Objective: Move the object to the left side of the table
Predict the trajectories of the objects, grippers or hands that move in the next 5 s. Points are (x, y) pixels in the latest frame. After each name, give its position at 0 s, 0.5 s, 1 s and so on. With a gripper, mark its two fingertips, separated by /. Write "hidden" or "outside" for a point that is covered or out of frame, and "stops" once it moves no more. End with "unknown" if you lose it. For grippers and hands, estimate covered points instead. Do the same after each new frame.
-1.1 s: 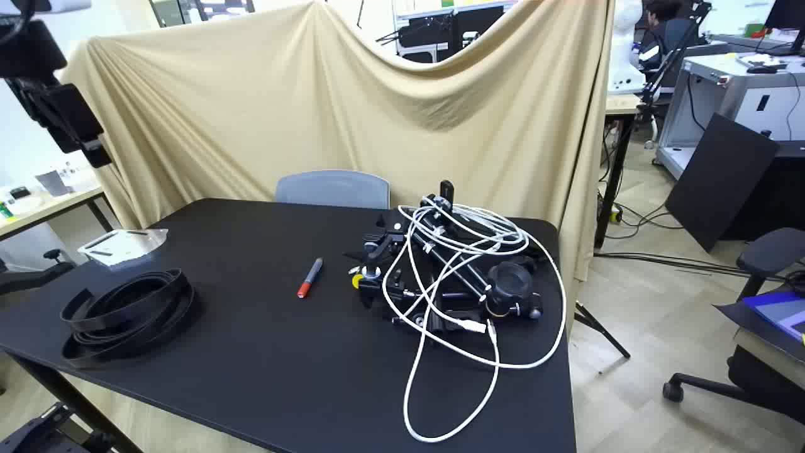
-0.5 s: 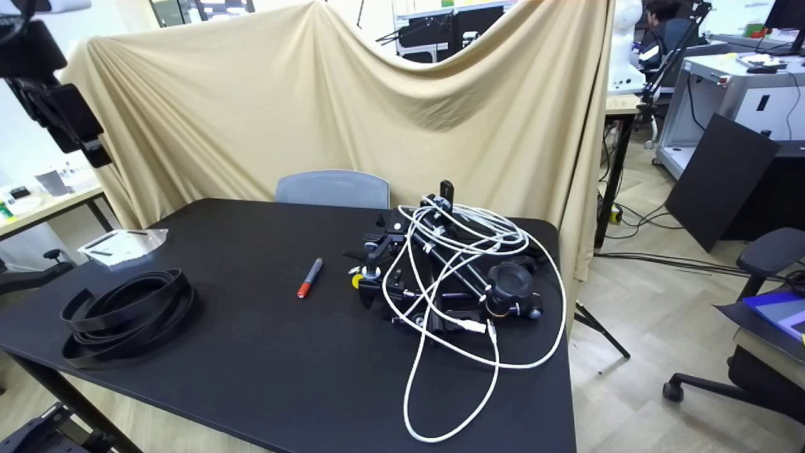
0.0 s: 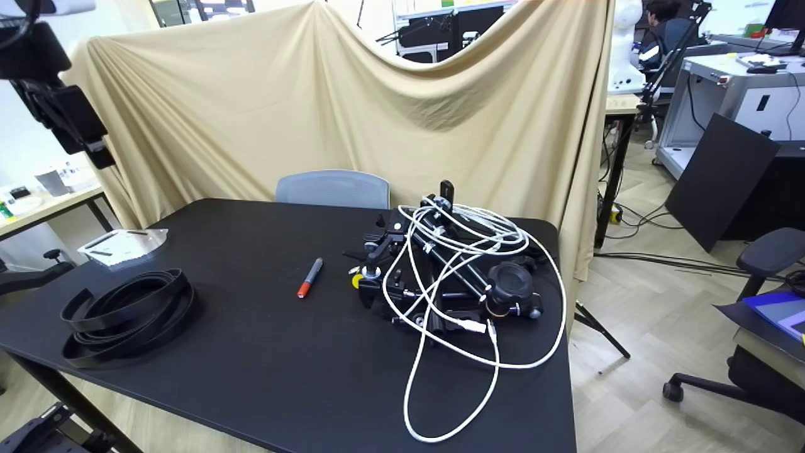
gripper: (106, 164)/(79, 151) (199, 185)/(167, 179) (243, 194)/(206, 197) (272, 186)/(235, 189) (310, 215)/(272, 219) (315, 234)/(276, 239) (315, 241)/(277, 244) (319, 262)/(284, 262) (324, 271)/(298, 268) (319, 273)/(310, 271) (318, 272)/(311, 271)

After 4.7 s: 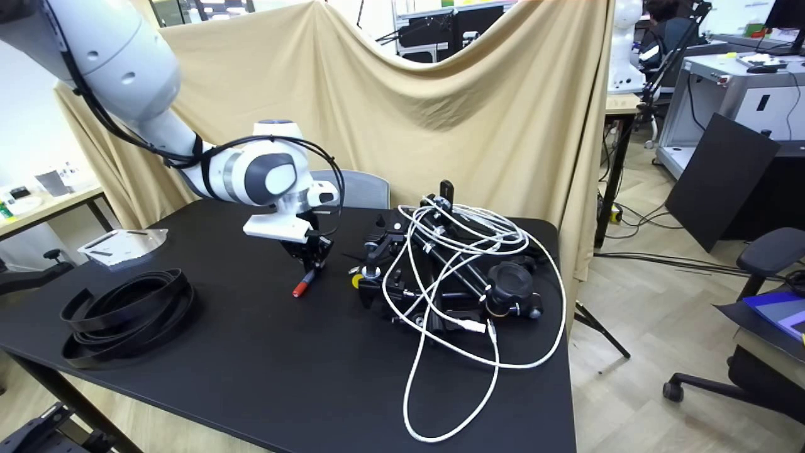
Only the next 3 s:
gray marker with red cap: (308, 278) (306, 276) (293, 255) (279, 251) (267, 247) (266, 251) (266, 256)
gripper: (318, 272)/(311, 271) (317, 271)/(310, 270) (302, 251)/(295, 250) (279, 233)/(272, 233) (275, 245)/(268, 245) (272, 253)/(266, 252) (277, 248)/(256, 247)

